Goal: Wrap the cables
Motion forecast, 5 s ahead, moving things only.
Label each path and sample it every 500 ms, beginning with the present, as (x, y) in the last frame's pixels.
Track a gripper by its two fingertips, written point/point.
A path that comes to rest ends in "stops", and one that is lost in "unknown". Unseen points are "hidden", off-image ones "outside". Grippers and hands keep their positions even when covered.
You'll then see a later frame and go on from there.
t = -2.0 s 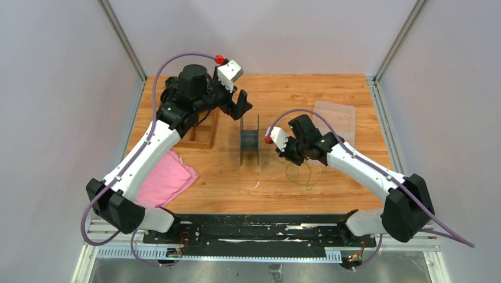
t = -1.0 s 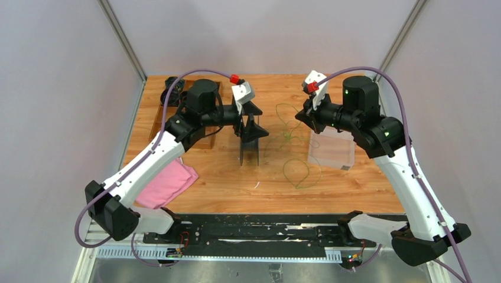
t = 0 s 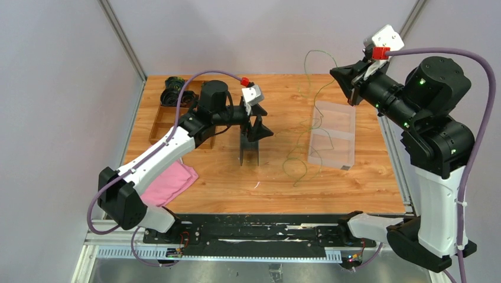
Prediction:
thin green cable: (310, 127) (301, 148) (298, 159) (297, 163) (297, 162) (297, 161) (297, 163) (297, 166) stops
robot's left gripper: (267, 115)/(274, 133) (272, 115)/(276, 134) (266, 107)/(273, 128) (271, 128)/(272, 130) (271, 123)/(274, 134) (260, 125)/(264, 142) (274, 129)/(275, 139) (273, 137)/(273, 137) (273, 132)/(273, 132) (273, 140)/(273, 140) (272, 143)/(272, 143)
robot's right gripper: (330, 69)/(331, 68) (305, 103)/(306, 102) (293, 125)/(293, 124) (292, 128)/(292, 127) (291, 129)/(291, 128) (293, 127)/(294, 126) (291, 129)/(291, 128) (297, 125)/(297, 125) (282, 142)/(288, 126) (279, 138)/(282, 126) (275, 134)/(277, 128)

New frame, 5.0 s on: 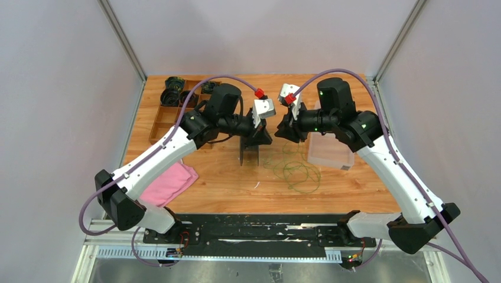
robot's left gripper: (272, 143)/(272, 143) (272, 143)/(272, 143) (246, 120)/(257, 137) (238, 129)/(247, 136) (243, 132)/(248, 137) (241, 133)/(249, 141) (238, 134)/(249, 145) (239, 133)/(251, 145) (239, 128)/(254, 136) (240, 126)/(253, 132) (238, 135)/(251, 139)
robot's right gripper: (275, 134)/(277, 128) (275, 131)/(275, 130) (279, 125)/(280, 124) (285, 125)/(286, 124) (283, 123)/(284, 122) (272, 108)/(273, 108) (269, 104)/(269, 103) (269, 109)/(269, 108) (267, 111)/(268, 110) (264, 113)/(265, 113) (265, 114)/(265, 114)

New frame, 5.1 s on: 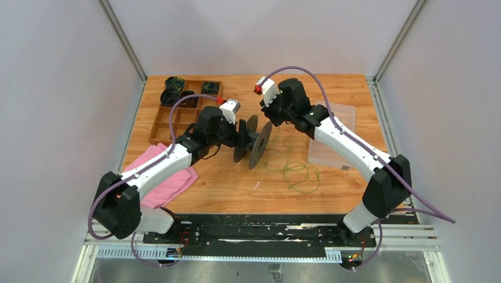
black spool: (253, 141) (253, 141) (253, 142) (254, 142) (253, 144) (252, 143) (248, 131) (244, 125) (239, 115) (232, 110) (226, 107)
robot's left gripper: (239, 135)/(251, 139) (241, 135)/(250, 138) (242, 135)/(248, 137) (244, 135)/(246, 136) (244, 136)/(244, 136) (241, 135)/(241, 135) (236, 123)/(236, 123) (229, 117)/(229, 117) (224, 107)/(224, 107) (217, 100)/(217, 100) (209, 98)/(209, 98)
robot's right gripper: (265, 115)/(265, 114) (265, 115)/(265, 115) (265, 115)/(265, 114) (265, 115)/(266, 114) (267, 117)/(267, 116) (272, 120)/(272, 120) (279, 119)/(279, 118) (277, 122)/(277, 121) (274, 122)/(275, 121) (265, 131)/(266, 131) (248, 143)/(248, 143)

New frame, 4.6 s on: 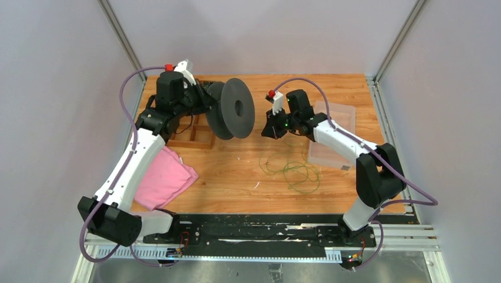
black spool: (230, 109) (225, 107) (223, 109) (220, 110) (228, 114) (231, 116) (232, 119) (231, 115) (222, 98) (221, 93) (220, 94)
thin green cable: (293, 170) (289, 170) (285, 168) (282, 166) (275, 164) (274, 163) (267, 163) (266, 164) (268, 165) stops
robot's left gripper: (214, 99)/(214, 99) (208, 98)/(208, 97) (204, 98)/(204, 98) (208, 101)/(208, 101) (219, 101)/(219, 101) (224, 102)/(224, 102) (224, 105)/(225, 105) (221, 103)/(221, 103) (209, 85)/(209, 85) (206, 81)/(206, 81) (204, 82)/(204, 82)
robot's right gripper: (262, 134)/(263, 134) (244, 147)/(245, 146) (235, 157)/(235, 157) (227, 143)/(227, 143) (224, 130)/(224, 130) (236, 113)/(236, 113) (251, 98)/(251, 98) (262, 117)/(266, 115) (258, 128)/(265, 124) (237, 151)/(243, 147) (227, 157)/(231, 154)

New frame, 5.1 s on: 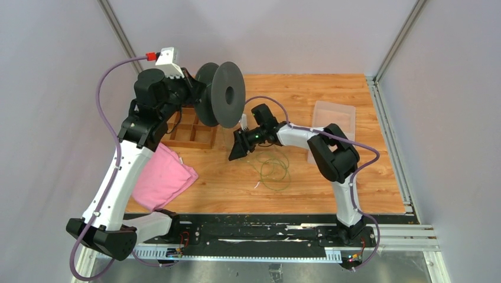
black spool: (219, 95) (218, 93) (216, 91) (213, 90) (202, 88) (199, 91) (202, 99) (208, 108) (214, 117) (216, 122) (218, 123)
thin green cable: (270, 168) (270, 168) (270, 168) (270, 168) (270, 170) (267, 169) (262, 165) (263, 161) (265, 154) (264, 142) (260, 134)
robot's left gripper: (204, 83)/(204, 83) (202, 80)/(202, 80) (201, 81)/(201, 81) (197, 81)/(197, 81) (185, 80)/(186, 80) (186, 83)/(186, 83) (191, 87)/(191, 87) (201, 100)/(201, 100) (208, 108)/(208, 108) stops
robot's right gripper: (229, 159)/(233, 156) (233, 153)/(237, 148) (228, 155)/(231, 152) (228, 158)/(228, 157) (237, 165)/(237, 164) (238, 155)/(238, 155) (236, 140)/(236, 139) (244, 114)/(244, 113) (250, 99)/(250, 99) (252, 79)/(253, 78) (257, 79)/(257, 79)

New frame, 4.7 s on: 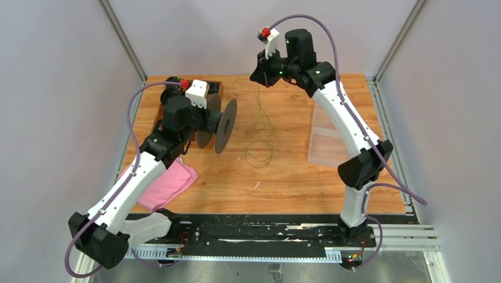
black spool: (217, 123) (218, 124) (217, 122) (220, 119) (219, 115) (218, 109) (216, 104) (211, 98) (204, 94) (200, 94) (208, 102)
thin green cable: (260, 134) (261, 135) (261, 136) (261, 140) (261, 143) (260, 145) (259, 147) (258, 148) (257, 150) (250, 159) (242, 163)
robot's left gripper: (209, 111)/(209, 111) (209, 112)/(209, 112) (206, 111)/(206, 111) (209, 106)/(209, 107) (206, 103)/(206, 103) (203, 98)/(203, 98) (201, 94)/(201, 94) (196, 87)/(196, 87) (187, 86)/(187, 86) (185, 86)/(185, 86) (201, 93)/(201, 93)
robot's right gripper: (251, 78)/(251, 77) (259, 84)/(259, 83) (259, 95)/(259, 95) (255, 110)/(255, 110) (251, 117)/(251, 116) (250, 123)/(251, 123) (250, 128)/(250, 127) (246, 133)/(247, 133) (242, 140)/(242, 140) (227, 153)/(228, 152) (220, 136)/(221, 135)

